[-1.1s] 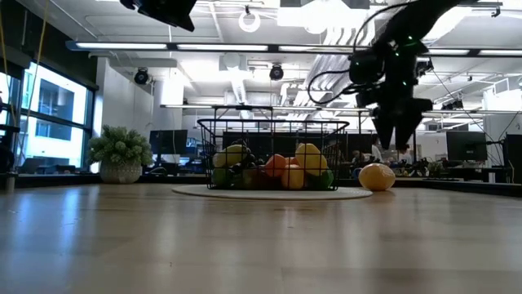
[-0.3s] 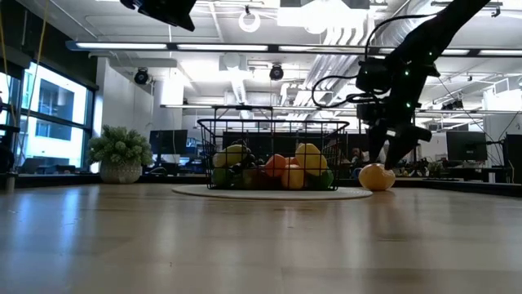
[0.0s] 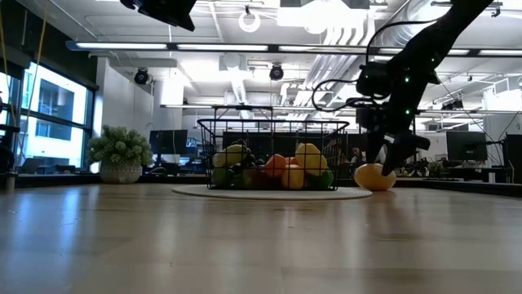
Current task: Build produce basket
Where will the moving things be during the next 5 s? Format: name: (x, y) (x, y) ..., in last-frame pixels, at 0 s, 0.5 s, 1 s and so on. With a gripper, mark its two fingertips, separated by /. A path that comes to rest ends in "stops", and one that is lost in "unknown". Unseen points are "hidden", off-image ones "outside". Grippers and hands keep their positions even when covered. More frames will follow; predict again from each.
yellow-orange oblong produce: (375, 177) (380, 177) (371, 141) (353, 81) (326, 99) (298, 117) (278, 147) (265, 151) stops
robot's left gripper: (177, 24)/(192, 29) (177, 23)/(192, 29) (177, 23)/(192, 29) (177, 24)/(192, 28) (177, 24)/(192, 28) (179, 24)/(194, 28) (185, 26)/(200, 26) (192, 18)/(207, 13) (180, 37)/(191, 23) (165, 47)/(167, 24) (148, 62)/(141, 37)
robot's right gripper: (382, 174)/(369, 166) (385, 184)/(376, 176) (387, 163)/(387, 160) (352, 86)/(358, 88) (306, 82)/(312, 85) (286, 119)/(289, 119) (279, 123)/(283, 120) (282, 110)/(288, 110) (275, 80)/(282, 90) (247, 20)/(258, 41) outside/(259, 12)

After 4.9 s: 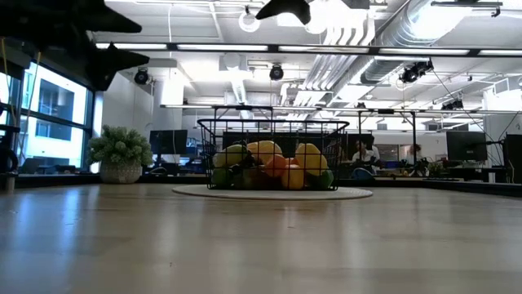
robot's left gripper: (151, 59)/(146, 33) (140, 70)/(130, 48) (141, 80)/(133, 65) stops
robot's right gripper: outside/(258, 18) outside outside outside/(399, 3) (398, 39)/(397, 60) (395, 76)/(392, 97) (401, 81)/(397, 102) stops

